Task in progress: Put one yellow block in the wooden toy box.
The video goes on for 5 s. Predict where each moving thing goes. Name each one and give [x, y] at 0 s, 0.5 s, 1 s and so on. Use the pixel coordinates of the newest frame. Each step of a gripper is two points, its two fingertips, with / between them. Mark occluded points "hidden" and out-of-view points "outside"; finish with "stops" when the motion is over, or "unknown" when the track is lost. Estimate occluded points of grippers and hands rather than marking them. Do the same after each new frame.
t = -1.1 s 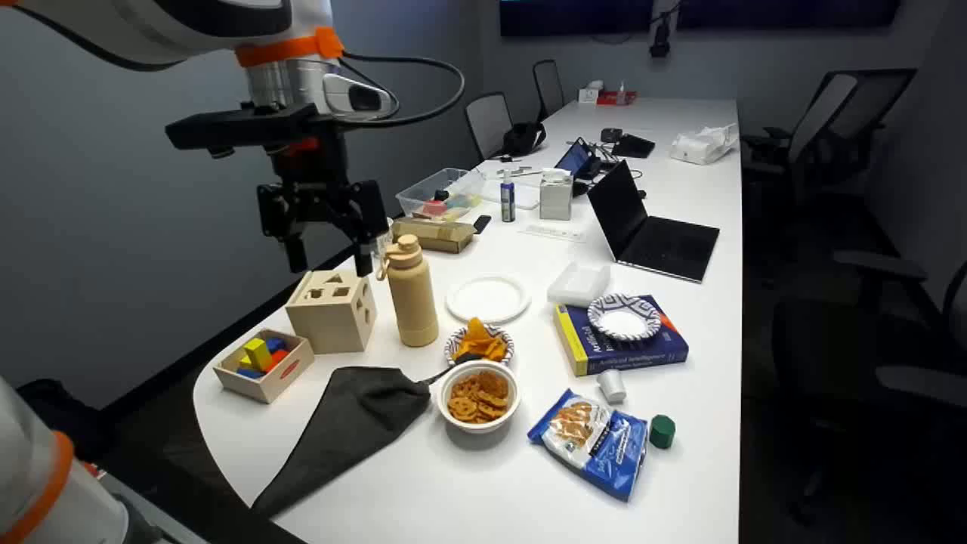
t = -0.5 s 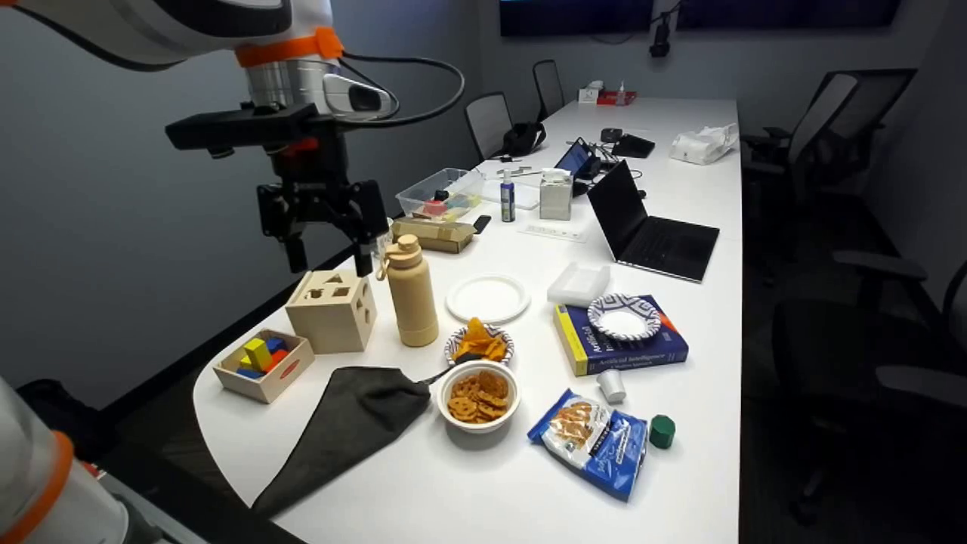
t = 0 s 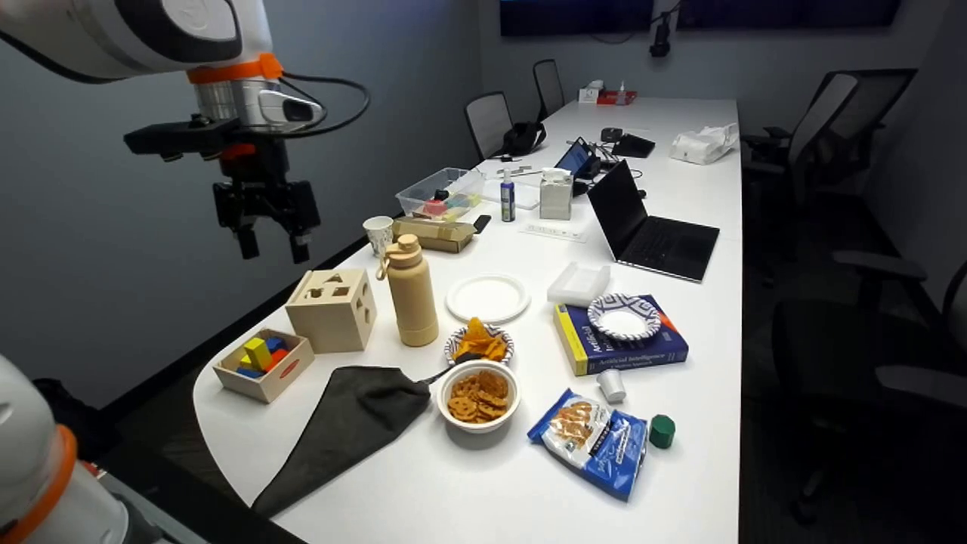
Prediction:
yellow block: [258, 355] [258, 355] [258, 355] [258, 355] [258, 355] [258, 355] [258, 355] [258, 355] [259, 355] [254, 346] [237, 319]
gripper: [304, 263]/[256, 260] [268, 268]/[235, 260] [266, 292]/[241, 281] [260, 319]/[240, 306] [267, 341]/[247, 327] [269, 353]/[249, 337] [269, 355]/[246, 340] [266, 358]/[240, 344] [261, 362]/[241, 349] [256, 360]/[247, 354] [234, 333]/[225, 328]

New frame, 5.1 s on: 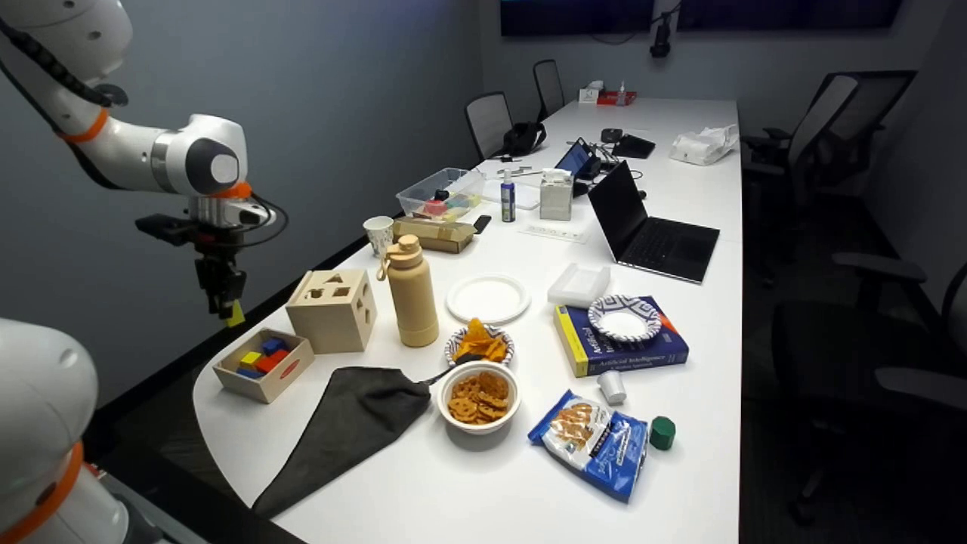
yellow block: [233, 311] [264, 266] [290, 264] [295, 269] [304, 270] [314, 275] [323, 280] [328, 280] [333, 281] stops
gripper: [228, 318]/[219, 313] [260, 269]/[250, 266] [287, 269]/[278, 266] [289, 274]/[286, 268] [297, 277]/[298, 271] [304, 286]/[307, 278] [314, 285]/[318, 277] [323, 285]/[327, 277] stops

